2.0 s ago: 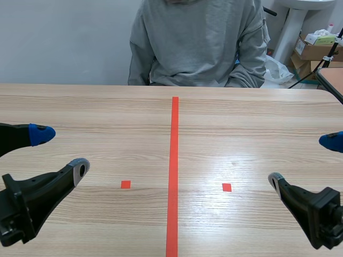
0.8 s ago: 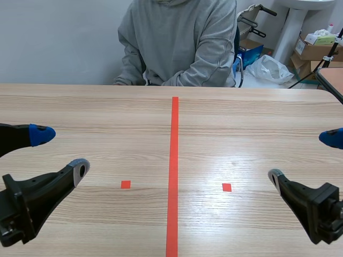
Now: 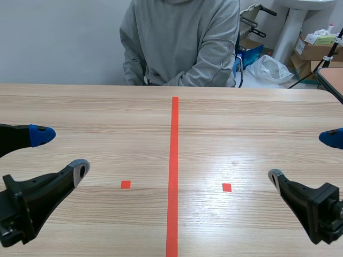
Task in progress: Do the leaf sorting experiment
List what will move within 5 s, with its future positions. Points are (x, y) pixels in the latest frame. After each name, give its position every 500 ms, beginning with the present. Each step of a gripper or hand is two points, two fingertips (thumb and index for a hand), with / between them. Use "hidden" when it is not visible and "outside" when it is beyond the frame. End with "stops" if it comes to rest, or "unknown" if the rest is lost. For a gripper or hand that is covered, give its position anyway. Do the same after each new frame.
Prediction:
compound leaf card on red and blue bricks: hidden (117, 77) (139, 44) (164, 113) (175, 140) stops
hand on the left: outside (135, 85)/(126, 86) (156, 77)/(142, 78) (176, 146)/(159, 145) outside outside outside outside outside outside outside
robot's right gripper: (274, 174)/(320, 140) (274, 174)/(320, 140) (274, 174)/(320, 140) (274, 174)/(320, 140) (274, 174)/(320, 140) (274, 174)/(320, 140) (274, 174)/(320, 140) (276, 171)/(321, 138) (277, 150)/(312, 117) (231, 149)/(257, 115) (203, 144)/(223, 108)

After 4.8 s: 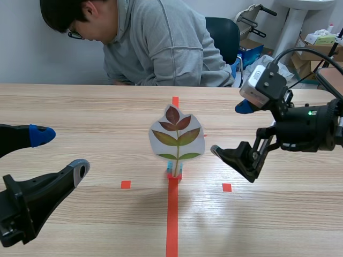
compound leaf card on red and blue bricks: (176, 140) (176, 140) (176, 140) (176, 140) (175, 139) (175, 138) (205, 123) (257, 97) (287, 108) (317, 119) (337, 127)
robot's right gripper: (215, 148)/(236, 112) (174, 157)/(194, 122) (165, 167)/(184, 131) (166, 167)/(184, 131) (173, 153)/(178, 142) (175, 148)/(176, 148) (182, 132)/(183, 132) (245, 111)/(245, 111) (327, 106)/(327, 106) (335, 108)/(336, 108) (340, 118)/(341, 119)

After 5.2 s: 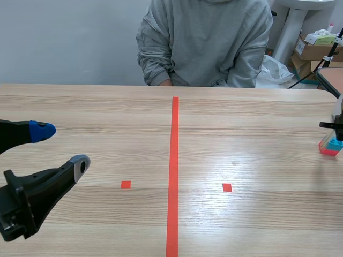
ginkgo leaf card on yellow brick: hidden hidden hidden hidden hidden (191, 84) (181, 114) (175, 132) stops
hand on the left: outside outside outside outside outside (190, 76)/(197, 78) (179, 101)/(185, 104) (172, 116)/(178, 120) outside outside outside
robot's left gripper: (57, 131)/(86, 155) (57, 131)/(86, 155) (57, 133)/(86, 157) (57, 133)/(86, 157) (57, 133)/(86, 157) (57, 130)/(85, 154) (55, 125)/(84, 146) stops
robot's right gripper: (335, 119)/outside (319, 117)/outside (324, 122)/outside (336, 104)/outside (304, 129)/outside (289, 162)/(324, 127) (253, 205)/(283, 160) stops

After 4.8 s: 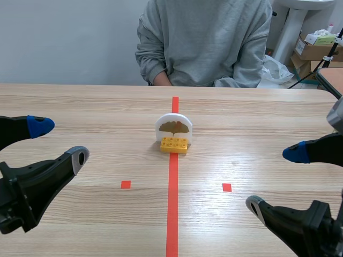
ginkgo leaf card on yellow brick: (174, 133) (174, 133) (174, 133) (174, 133) (174, 133) (174, 133) (174, 133) (174, 134) (174, 135) (177, 132) (169, 120)
robot's left gripper: (55, 126)/(84, 147) (55, 126)/(84, 147) (55, 125)/(84, 146) (77, 131)/(98, 151) (118, 126)/(134, 148) (146, 107)/(160, 129) (165, 106)/(178, 129) (171, 116)/(180, 134) (174, 121)/(177, 128) (177, 123)/(177, 124) (178, 107)/(179, 107)

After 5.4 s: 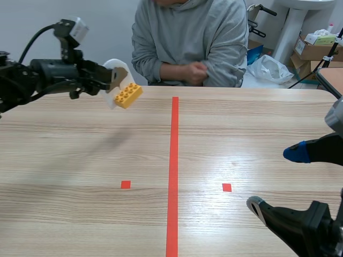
ginkgo leaf card on yellow brick: (120, 84) (51, 97) (34, 117) (36, 126) (35, 128) stops
robot's left gripper: (119, 73)/(119, 73) (31, 83)/(32, 83) (24, 98)/(24, 98) (27, 118)/(27, 118) (17, 117)/(43, 120) (2, 99)/(44, 107) (39, 86)/(78, 111) (80, 110)/(119, 148) (86, 128)/(132, 168) (62, 131)/(108, 168) (55, 148)/(97, 184)

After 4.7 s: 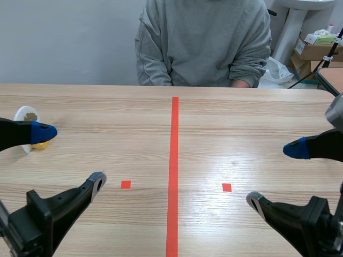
green leaf card on pale brick: hidden hidden (189, 88) (181, 112) (172, 136) (169, 146) stops
hand on the left: outside outside (187, 90)/(179, 94) (190, 117)/(168, 119) (193, 143)/(157, 144) outside outside outside outside outside outside
robot's left gripper: (57, 134)/(102, 171) (55, 148)/(97, 184) (55, 148)/(97, 184) (56, 147)/(98, 183) (63, 151)/(102, 191) (63, 151)/(102, 191) (63, 151)/(102, 191) (63, 151)/(102, 191) (63, 151)/(102, 191) (70, 136)/(102, 174) (99, 136)/(119, 175)

